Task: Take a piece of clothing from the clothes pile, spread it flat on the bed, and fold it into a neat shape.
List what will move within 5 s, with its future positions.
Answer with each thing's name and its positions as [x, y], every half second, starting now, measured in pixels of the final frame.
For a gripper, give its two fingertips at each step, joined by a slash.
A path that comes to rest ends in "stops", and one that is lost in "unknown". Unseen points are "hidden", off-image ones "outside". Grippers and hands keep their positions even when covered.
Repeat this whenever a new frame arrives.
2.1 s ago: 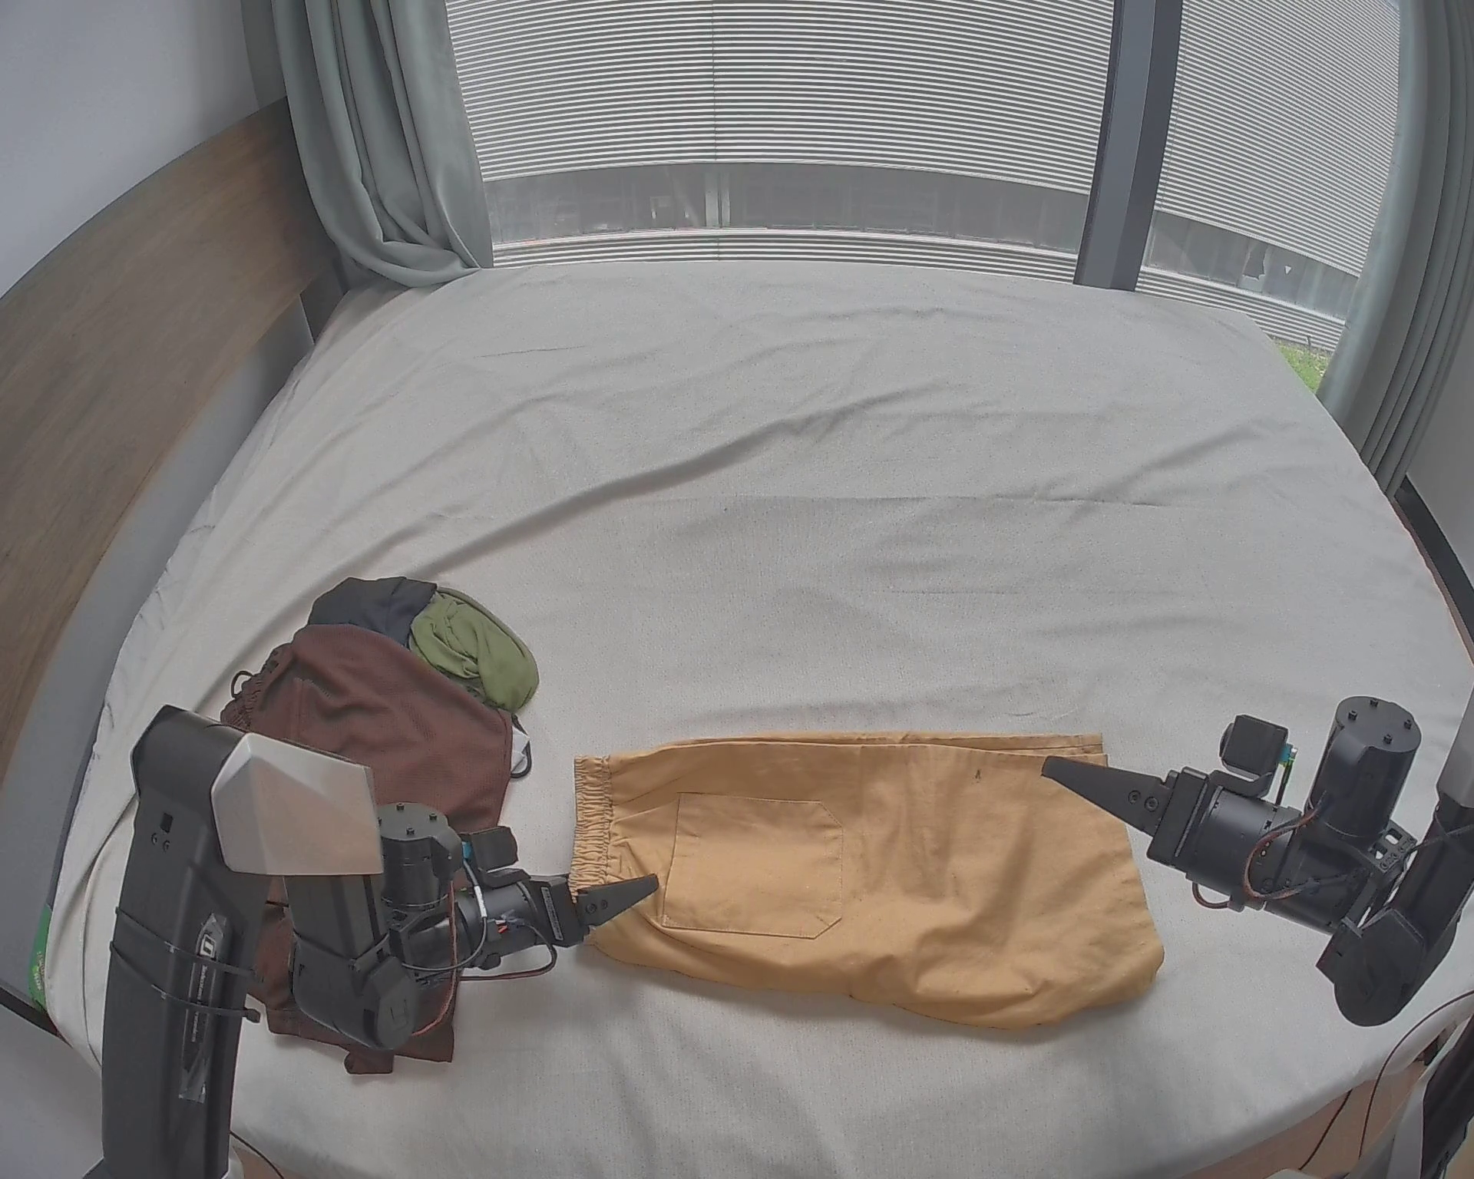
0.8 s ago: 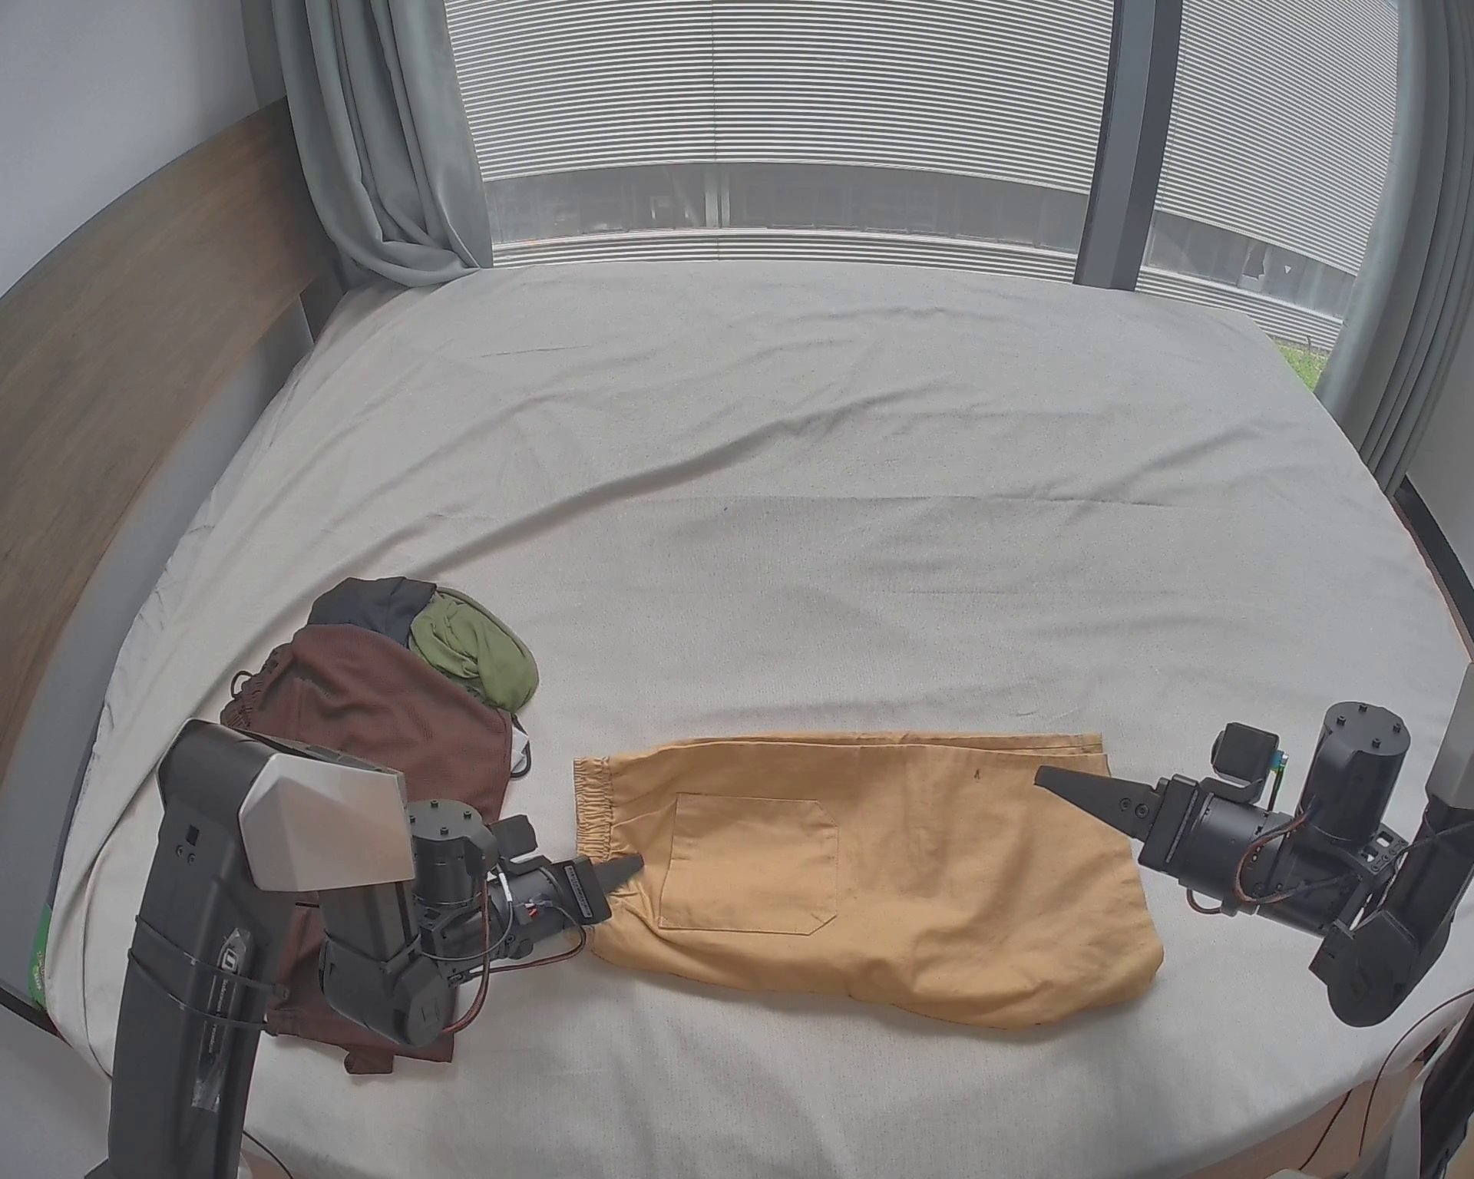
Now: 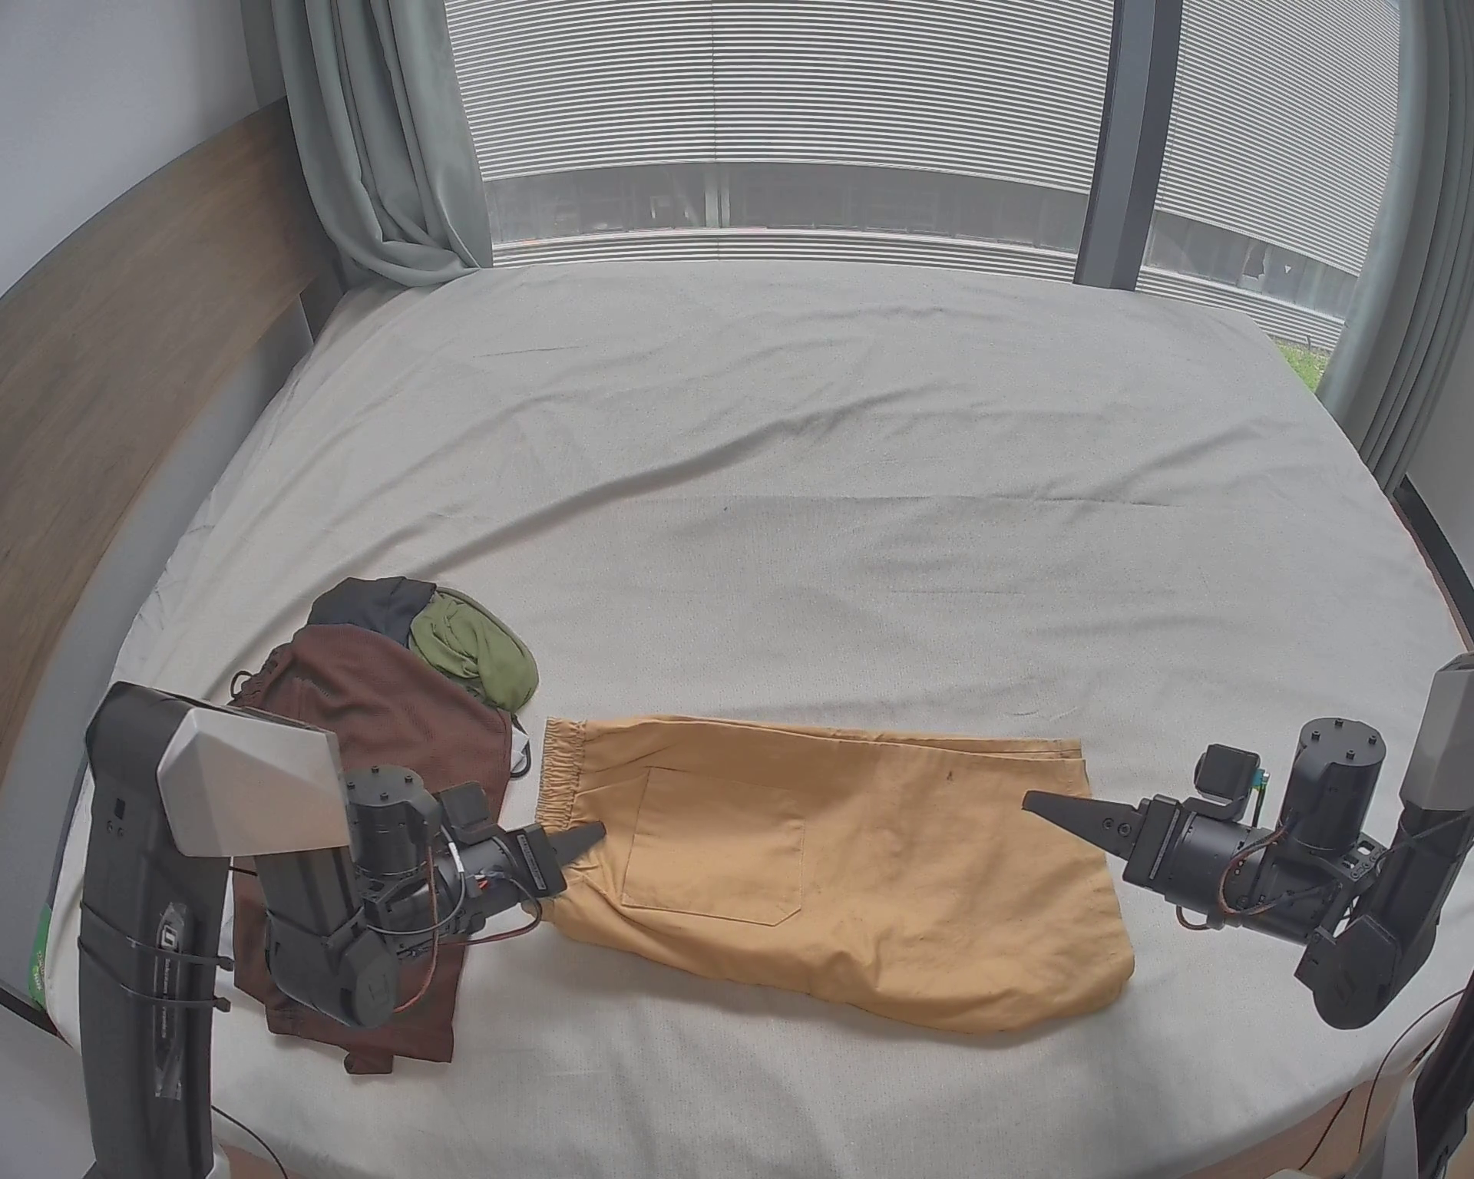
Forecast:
tan shorts: [843, 863] [792, 861] [733, 871] [708, 875] [721, 874] [749, 869] [776, 866] [803, 870] [829, 887] [839, 900] [841, 906]
robot's left gripper: [584, 825]/[592, 823] [525, 817]/[532, 815] [458, 826]/[465, 825] [440, 829]/[447, 827] [486, 819]/[493, 817] [552, 793]/[560, 792] [622, 785]/[630, 784] [694, 784]/[702, 781] [769, 823]/[777, 822] [814, 858]/[823, 857] [802, 854]/[853, 849]
robot's right gripper: [1031, 795]/[1075, 818] [1018, 810]/[1064, 831] [988, 843]/[1042, 856] [981, 849]/[1036, 861] [981, 848]/[1036, 861] [983, 842]/[1037, 854] [987, 835]/[1040, 848] [990, 829]/[1043, 844] [1009, 798]/[1059, 817] stops

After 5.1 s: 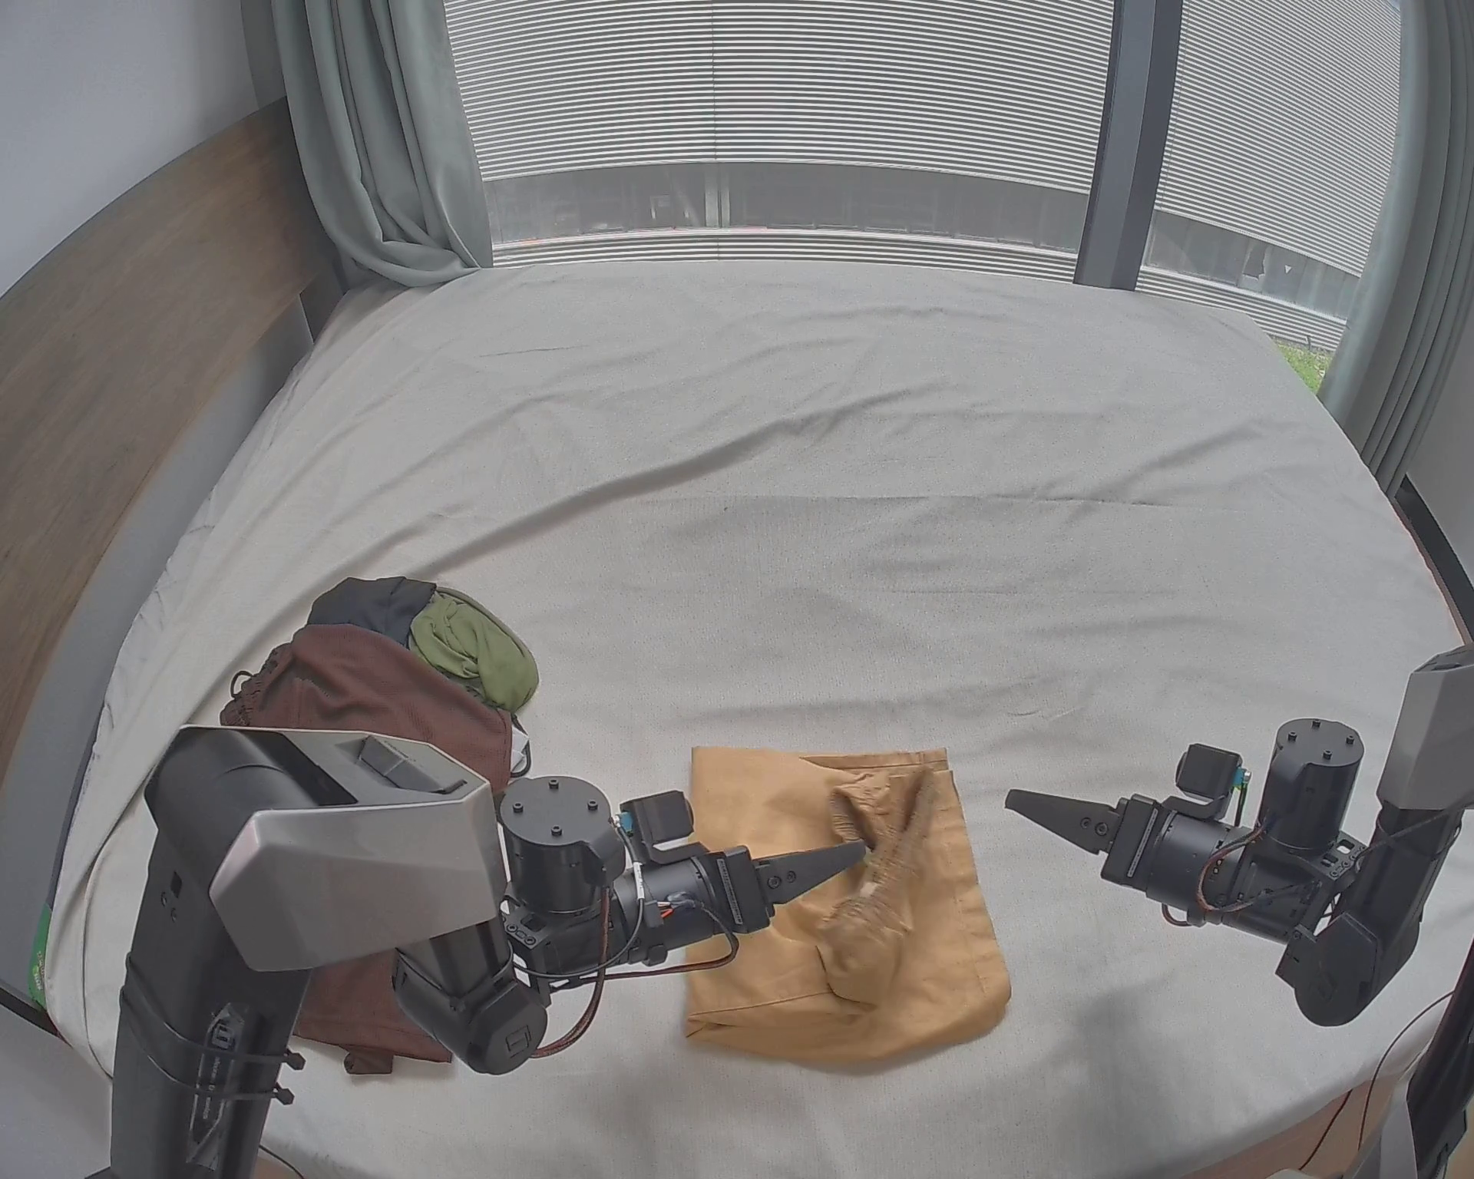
robot's left gripper: [793, 851]/[858, 844] [733, 829]/[804, 825] [584, 789]/[653, 808] [475, 773]/[534, 798] [436, 777]/[496, 835] [440, 824]/[497, 899] [445, 841]/[500, 917] stops
robot's right gripper: [1014, 792]/[1064, 813] [1011, 799]/[1061, 819] [1003, 811]/[1055, 829] [996, 818]/[1049, 834] [986, 833]/[1040, 847] [982, 897]/[1043, 905] [970, 947]/[1036, 954] [950, 958]/[1015, 970] [920, 971]/[988, 985] [884, 957]/[950, 975] [902, 956]/[939, 967]

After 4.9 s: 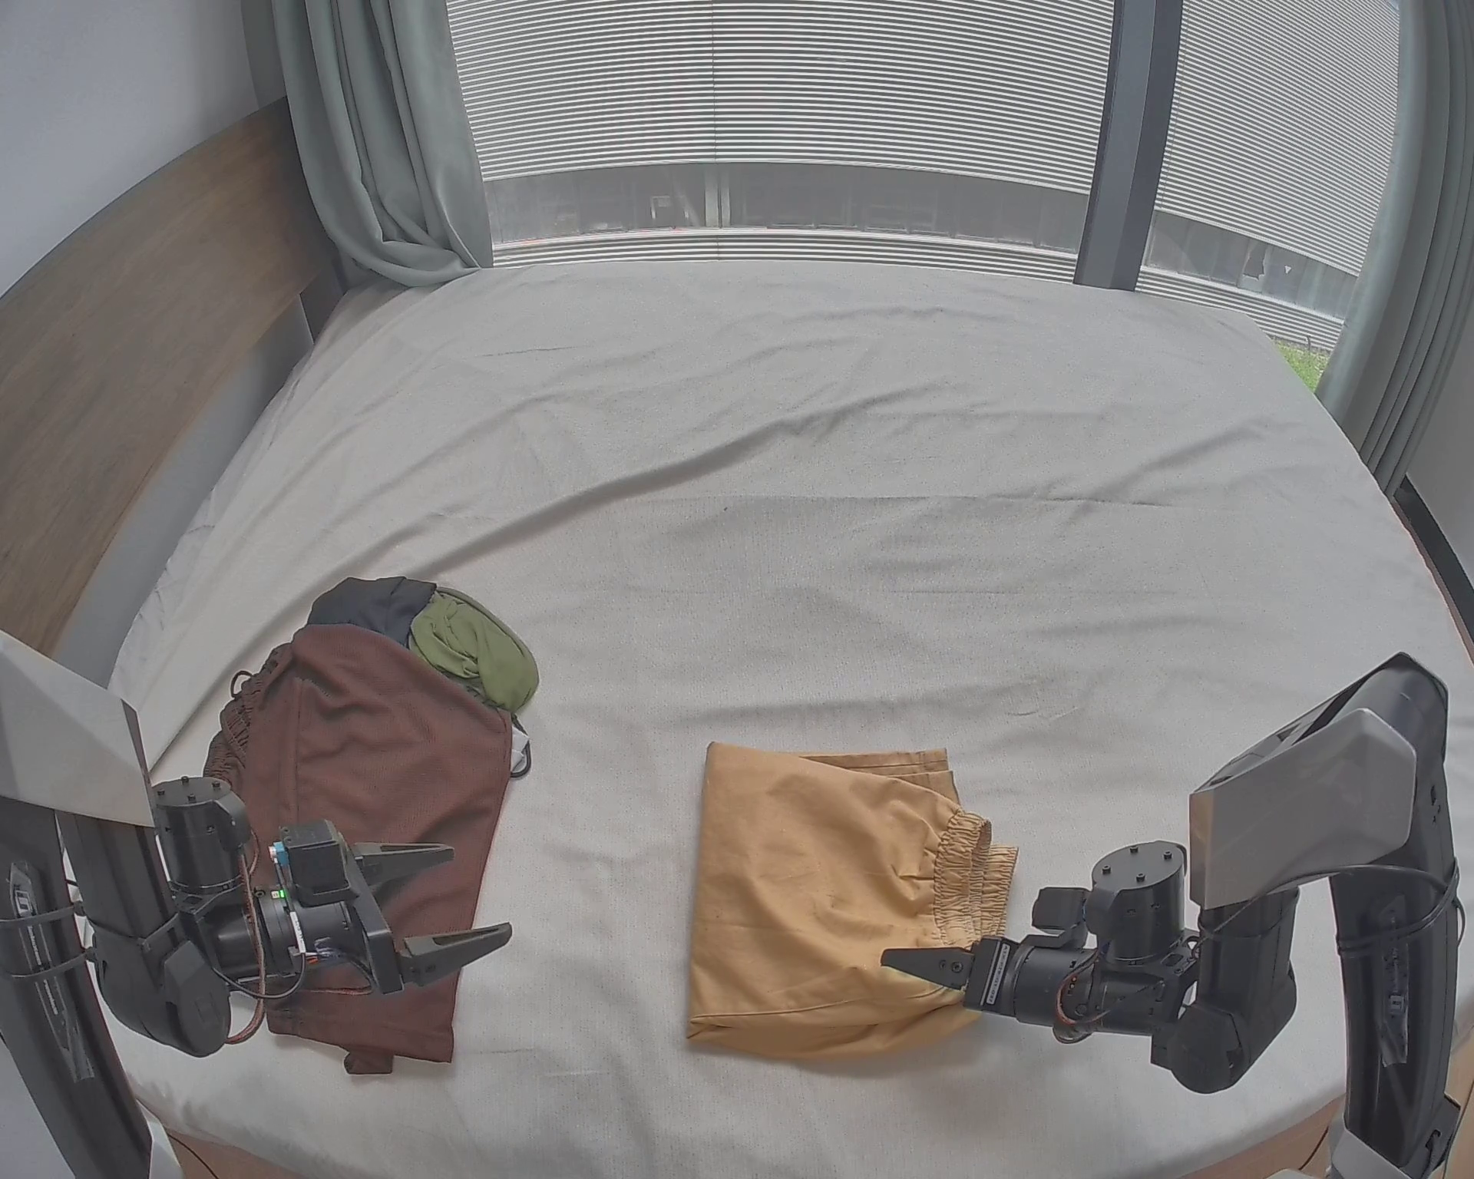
tan shorts: [838, 903] [836, 901] [836, 893] [845, 864] [842, 794] [836, 716] [813, 631] [792, 611] [771, 570] [764, 628] [776, 702]
robot's right gripper: [891, 952]/[949, 969] [914, 962]/[924, 965] [913, 929]/[923, 932] [914, 853]/[923, 856] [912, 771]/[920, 774] [896, 634]/[903, 639] [864, 553]/[872, 561] [823, 541]/[831, 549] [808, 469]/[816, 478] [809, 602]/[817, 609] [841, 718]/[849, 724]

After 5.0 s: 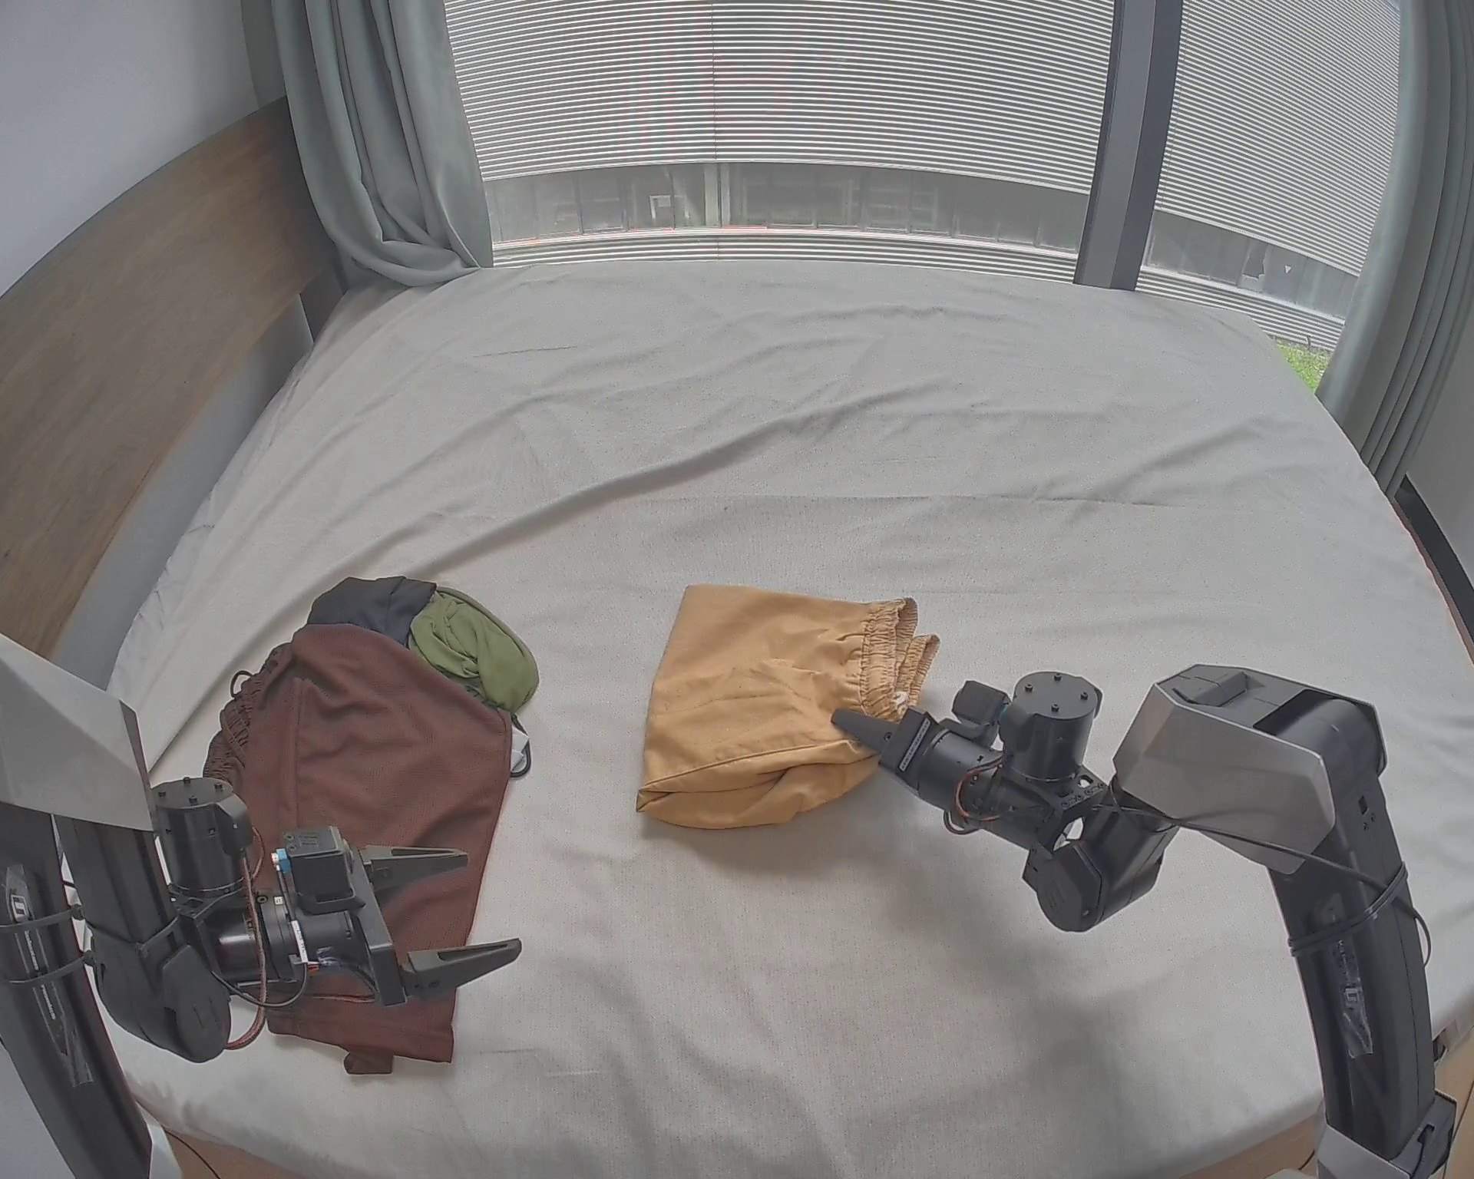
robot's left gripper: [465, 858]/[514, 944] [466, 858]/[515, 943] [467, 860]/[516, 945] [468, 858]/[517, 942] [467, 858]/[516, 941] [467, 860]/[516, 943] [470, 860]/[518, 944] [515, 842]/[561, 942] [636, 851]/[669, 1014] [590, 872]/[615, 1106] [429, 849]/[474, 1114]
robot's right gripper: [841, 718]/[849, 724] [838, 748]/[855, 760] [843, 779]/[892, 814] [856, 717]/[900, 756] [830, 614]/[869, 661] [805, 711]/[850, 746] [811, 736]/[858, 771] [872, 606]/[922, 647] [998, 640]/[1064, 628] [1240, 701]/[1293, 662] [1356, 882]/[1398, 809]

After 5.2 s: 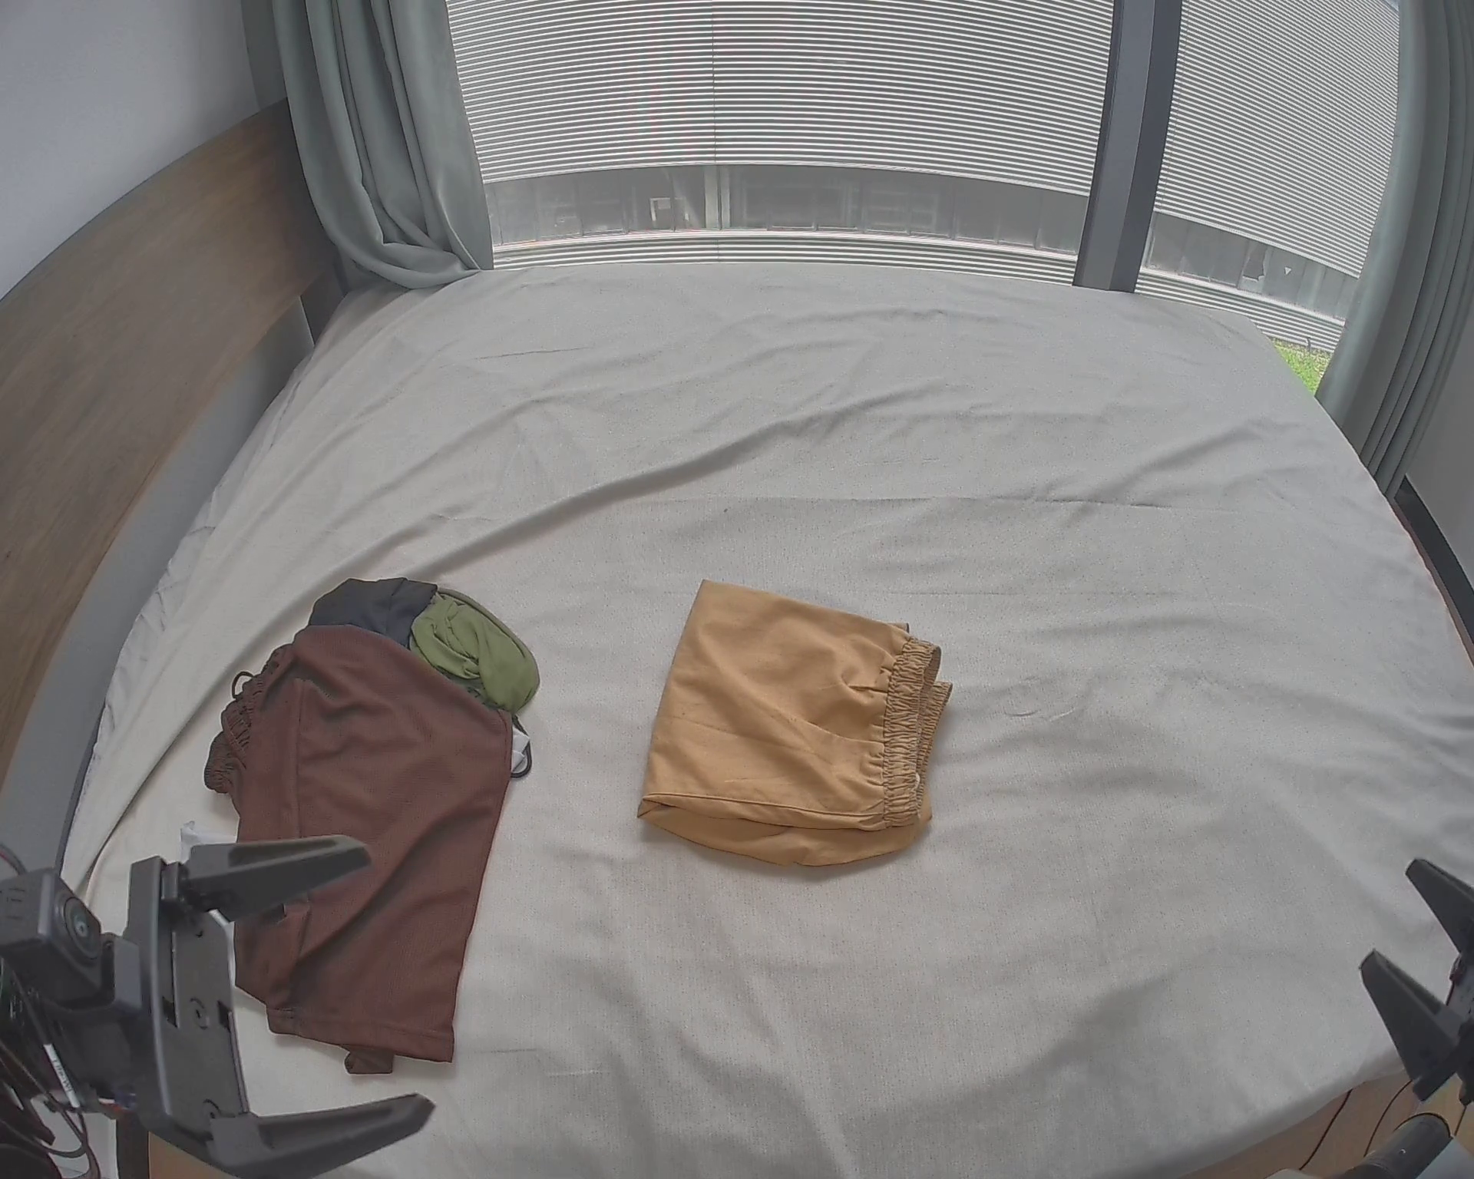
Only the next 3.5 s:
robot's left gripper: [343, 857]/[406, 1096] [172, 968]/[264, 1139] [128, 1003]/[240, 1127] [63, 984]/[162, 1040] [50, 979]/[148, 1028] [68, 985]/[164, 1042] stops
robot's right gripper: [1378, 953]/[1421, 864] [1408, 1012]/[1448, 908] [1407, 966]/outside [1408, 964]/outside [1404, 968]/outside stops

